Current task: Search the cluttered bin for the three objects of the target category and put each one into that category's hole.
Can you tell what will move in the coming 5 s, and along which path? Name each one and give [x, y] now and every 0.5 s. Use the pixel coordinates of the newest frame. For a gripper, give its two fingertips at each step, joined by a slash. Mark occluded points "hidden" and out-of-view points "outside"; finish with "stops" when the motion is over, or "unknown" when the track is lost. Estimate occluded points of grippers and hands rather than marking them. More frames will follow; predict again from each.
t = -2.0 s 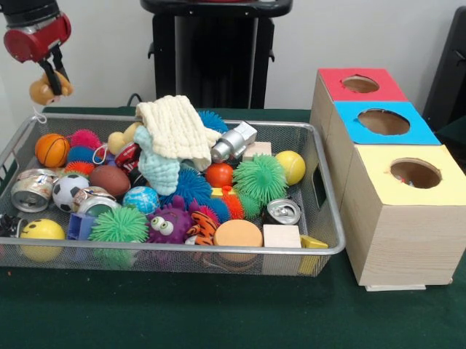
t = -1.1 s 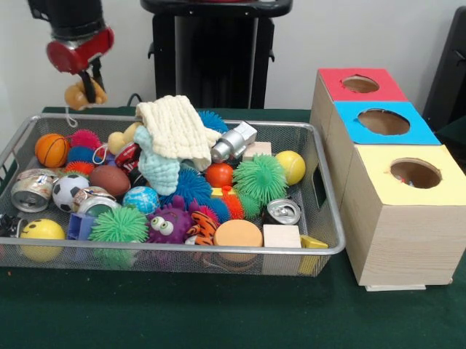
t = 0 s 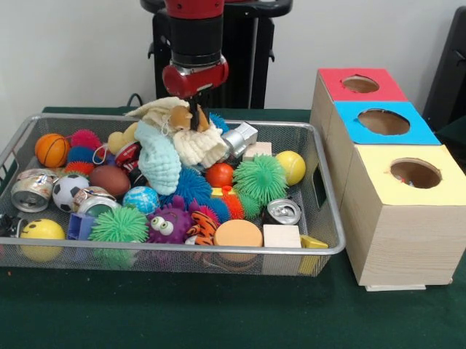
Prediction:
small brown plush toy: [189, 119] [142, 79] [97, 19] [148, 4] [224, 26] [257, 49] [264, 66] [265, 81] [260, 94] [252, 97] [260, 70]
gripper: [200, 127]/[200, 127] [152, 87]/[152, 87] [99, 23]/[98, 23] [164, 12]/[164, 12] [249, 30]/[248, 30] [272, 55]/[272, 55] [276, 73]/[275, 73] [276, 85]/[276, 85] [269, 102]/[268, 102] [260, 106]/[260, 106] [267, 82]/[266, 82]

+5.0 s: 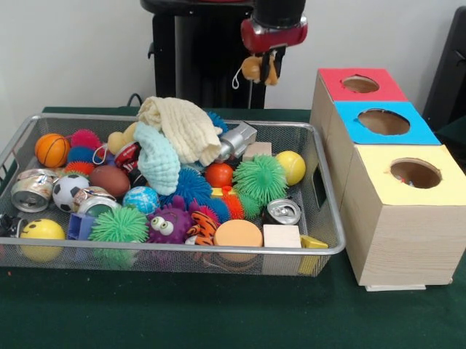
small brown plush toy: [260, 70] [280, 26] [283, 11] [293, 14] [322, 26] [325, 38] [318, 52] [331, 56] [347, 50] [343, 54] [345, 58]
gripper: [267, 82]/[266, 82] [289, 33]/[289, 33] [288, 21]/[287, 21] [296, 23]/[295, 23] [331, 36]/[331, 36] [339, 42]/[338, 42] [318, 63]/[317, 63] [325, 68]/[325, 68] [353, 59]/[352, 59] [347, 64]/[347, 64] [345, 69]/[344, 69]

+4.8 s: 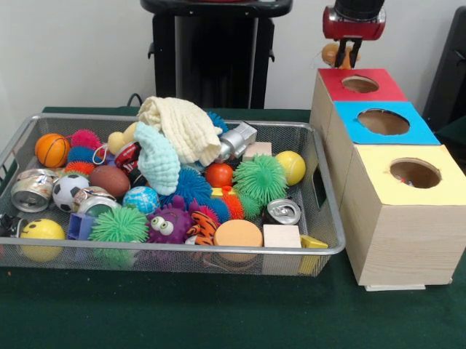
small brown plush toy: [339, 57] [354, 59] [361, 48] [364, 16] [371, 5] [378, 14] [371, 36] [354, 64] [351, 77] [357, 83] [375, 79]
gripper: [340, 67]/[340, 67] [354, 72]/[354, 72] [363, 68]/[363, 68] [362, 22]/[361, 22] [373, 4]/[373, 4] [381, 28]/[381, 28] [375, 48]/[374, 48] [357, 76]/[356, 76] [342, 99]/[342, 99] [356, 98]/[356, 98] [378, 92]/[378, 92]

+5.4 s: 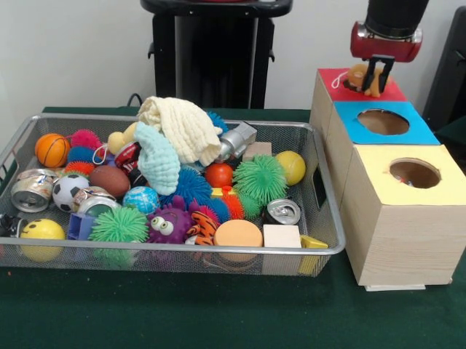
small brown plush toy: [367, 79] [349, 79] stops
gripper: [365, 92]/[364, 92] [342, 91]/[342, 91] stops

